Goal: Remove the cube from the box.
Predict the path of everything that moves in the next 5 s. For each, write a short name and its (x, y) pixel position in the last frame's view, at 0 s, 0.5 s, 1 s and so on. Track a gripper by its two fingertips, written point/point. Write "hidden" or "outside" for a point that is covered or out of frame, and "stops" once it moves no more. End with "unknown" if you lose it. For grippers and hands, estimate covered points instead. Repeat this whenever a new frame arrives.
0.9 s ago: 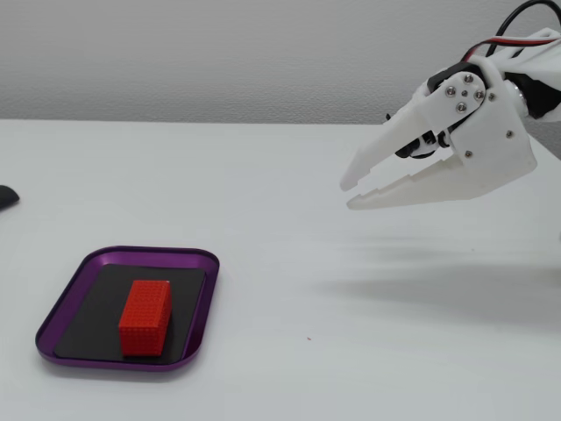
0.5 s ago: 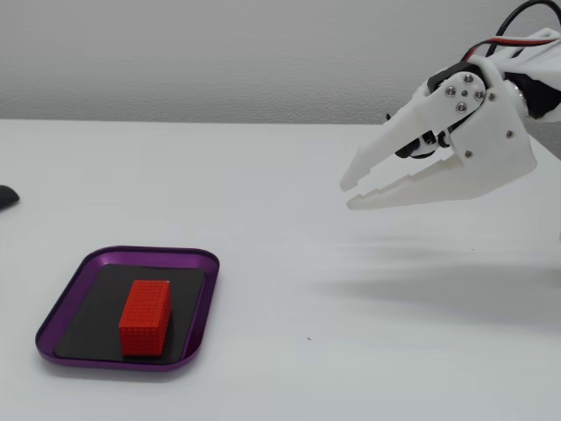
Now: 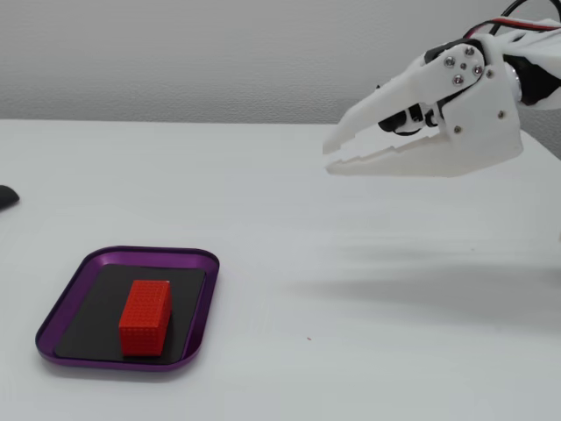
red block: (145, 318) (145, 318) (145, 318) (145, 318) (145, 318) (152, 320) (184, 309) (249, 277) (284, 266) (275, 286) (266, 306)
white robot gripper: (324, 153)/(327, 169) (323, 29)/(325, 47) (156, 137)/(222, 172) (91, 224)/(181, 260) (94, 289)/(185, 315) (114, 315)/(183, 331) (153, 312)/(208, 322) (217, 278)/(273, 289) (248, 239)/(308, 258) (232, 194)/(296, 231) (215, 148)/(284, 204)

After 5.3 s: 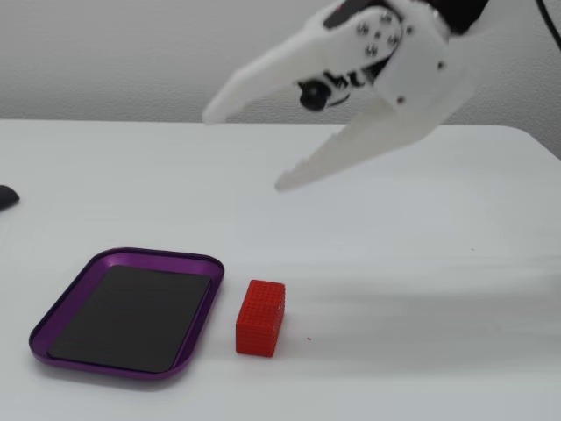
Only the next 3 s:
white robot gripper: (205, 121)/(277, 188) (271, 102)/(318, 174) (315, 103)/(342, 168) (326, 131)/(342, 174) (334, 153)/(343, 178) stops

